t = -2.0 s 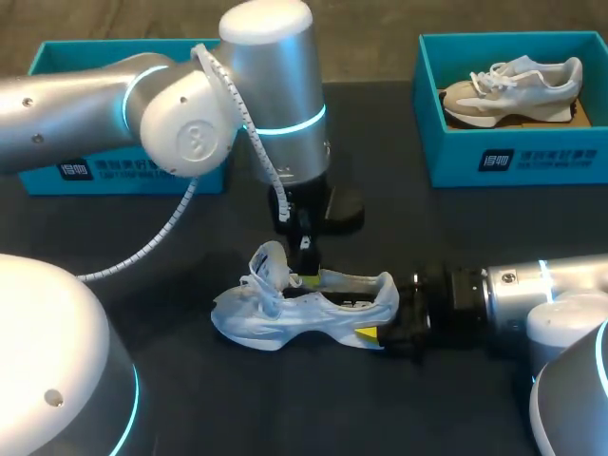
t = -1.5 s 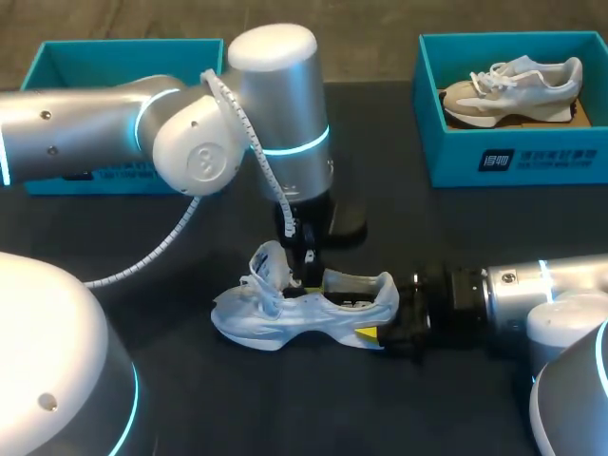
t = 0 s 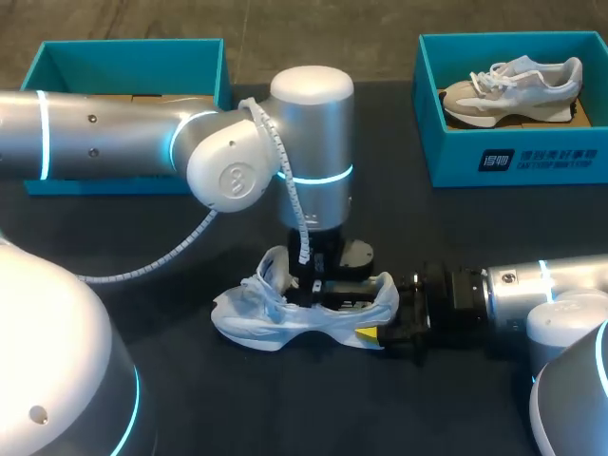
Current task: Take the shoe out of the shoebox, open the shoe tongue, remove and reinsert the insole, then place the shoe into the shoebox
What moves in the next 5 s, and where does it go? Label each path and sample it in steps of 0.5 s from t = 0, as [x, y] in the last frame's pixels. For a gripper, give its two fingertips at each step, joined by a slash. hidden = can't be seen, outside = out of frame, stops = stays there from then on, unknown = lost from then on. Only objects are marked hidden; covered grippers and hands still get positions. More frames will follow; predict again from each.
robot's left gripper: [314, 325]/[314, 326] [317, 322]/[317, 329] [315, 311]/[315, 326] [314, 305]/[315, 318] [315, 303]/[315, 317] [314, 292]/[313, 307] [318, 293]/[318, 294] [316, 286]/[316, 286] [311, 279]/[311, 279] [315, 277]/[314, 288] [325, 279]/[323, 294]

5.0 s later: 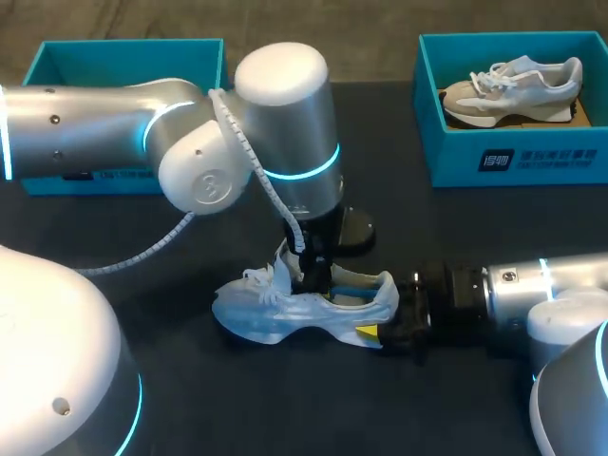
robot's left gripper: [325, 279]/[323, 294] [331, 279]/[328, 296] [334, 280]/[331, 298] [343, 282]/[340, 300] [350, 279]/[348, 295] [351, 287]/[350, 291] [351, 284]/[351, 286] [349, 279]/[348, 280] [341, 273]/[340, 274] [345, 272]/[344, 273] [348, 267]/[348, 268]

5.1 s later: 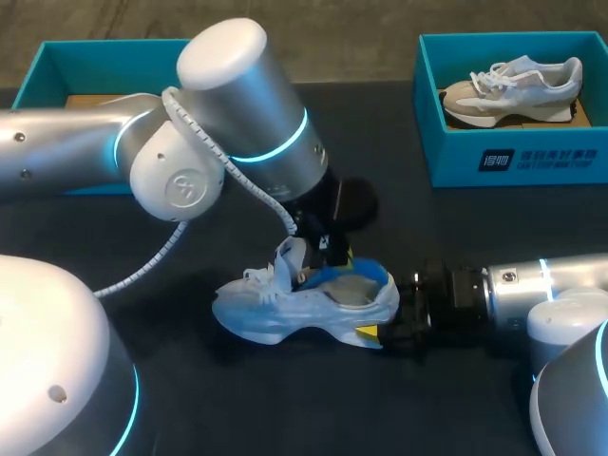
blue insole: [313, 289] [313, 284] [317, 286] [320, 288] [322, 289] [323, 288] [326, 285] [334, 277] [342, 263] [341, 245] [340, 228]
robot's left gripper: [348, 265]/[348, 267] [344, 262]/[344, 263] [359, 263]/[359, 266] [360, 258]/[359, 281] [351, 266]/[351, 288] [357, 267]/[358, 285] [362, 274]/[362, 277] [370, 265]/[370, 267] [384, 244]/[384, 247] [390, 222]/[390, 225] [381, 196]/[381, 198]

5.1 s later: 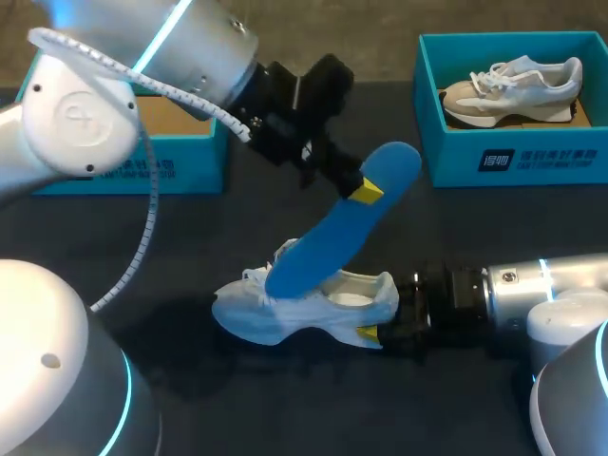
blue insole: [340, 224] [341, 215] [335, 204] [304, 195] [281, 196] [266, 196] [250, 196] [239, 178] [235, 172] [233, 170] [231, 167]
robot's left gripper: [377, 194]/[377, 196] [368, 191]/[368, 193] [369, 166]/[369, 168] [330, 152]/[330, 153] [305, 147]/[305, 149] [286, 142]/[286, 143] [259, 139]/[259, 140] [245, 126]/[244, 127] [237, 114]/[236, 116] stops
robot's right gripper: [357, 331]/[359, 296] [357, 331]/[359, 296] [357, 331]/[359, 296] [358, 335]/[360, 295] [374, 333]/[376, 290] [387, 324]/[387, 280] [389, 318]/[388, 274] [384, 314]/[384, 269] [382, 306]/[384, 261] [388, 309]/[391, 263] [390, 312]/[392, 266]

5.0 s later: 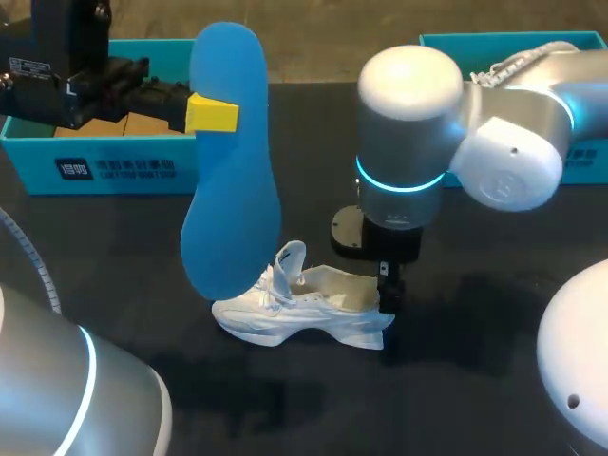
white sneaker: [304, 305] [304, 305] [304, 305] [304, 305] [304, 305] [304, 303] [307, 298] [316, 292] [326, 287] [334, 283] [340, 282]
robot's right gripper: [390, 312]/[392, 266] [377, 298]/[378, 252] [360, 282]/[360, 237] [344, 293]/[345, 249] [336, 292]/[337, 263] [335, 285]/[335, 283] [332, 277]/[333, 276] [347, 279]/[349, 278] [351, 289]/[352, 289] [358, 289]/[359, 289] [368, 289]/[369, 289]

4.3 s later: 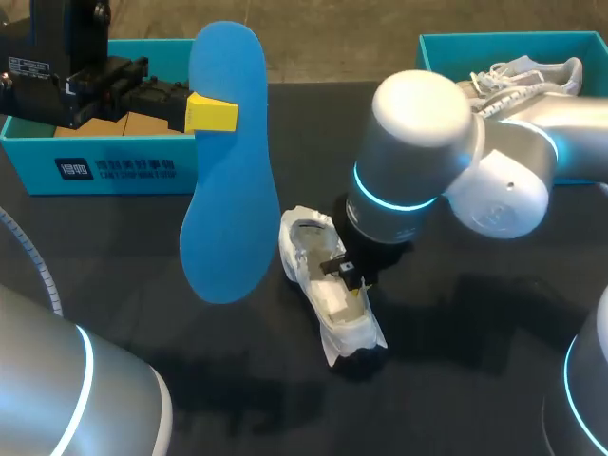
white sneaker: [332, 283] [338, 282] [344, 281] stops
blue insole: [230, 168] [230, 170] [230, 172] [230, 169] [230, 166] [230, 167] [230, 169] [234, 162] [239, 154] [242, 153] [246, 156]
robot's left gripper: [237, 115]/[236, 117] [237, 115]/[236, 117] [237, 115]/[236, 117] [237, 115]/[236, 117] [237, 115]/[236, 117] [237, 115]/[236, 117] [237, 115]/[236, 117] [238, 112]/[237, 114] [235, 106]/[234, 109] [252, 124]/[251, 128] [254, 136]/[253, 139]
robot's right gripper: [354, 292]/[356, 291] [365, 290]/[366, 289] [367, 290]/[372, 289] [351, 281]/[392, 272] [353, 275]/[402, 262] [366, 247]/[415, 248] [404, 235]/[446, 246] [410, 234]/[441, 252] [423, 218]/[443, 251] [423, 211]/[438, 250] [424, 213]/[437, 253]

